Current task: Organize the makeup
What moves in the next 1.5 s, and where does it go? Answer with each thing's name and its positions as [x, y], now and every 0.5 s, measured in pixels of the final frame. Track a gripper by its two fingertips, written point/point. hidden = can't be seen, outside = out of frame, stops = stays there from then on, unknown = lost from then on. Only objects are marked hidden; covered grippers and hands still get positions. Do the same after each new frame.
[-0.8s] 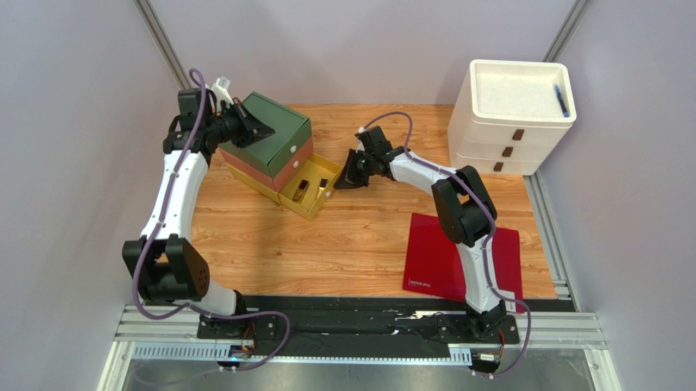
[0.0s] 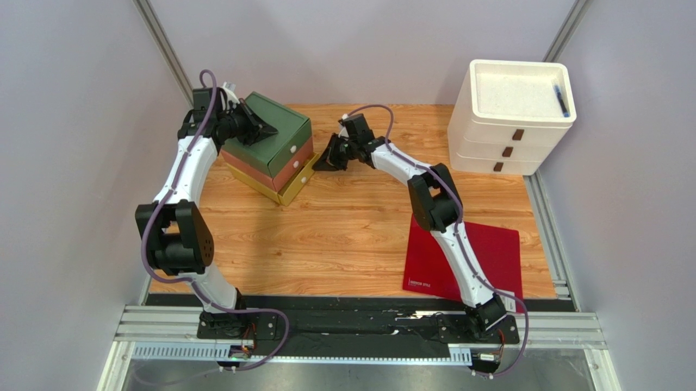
robot's left gripper: [277, 130]/[277, 130] [276, 130]/[276, 130] [268, 114]/[270, 113] [270, 186]/[293, 181]
robot's right gripper: [314, 168]/[314, 168] [309, 169]/[309, 170] [349, 130]/[351, 130] [394, 204]/[424, 203]

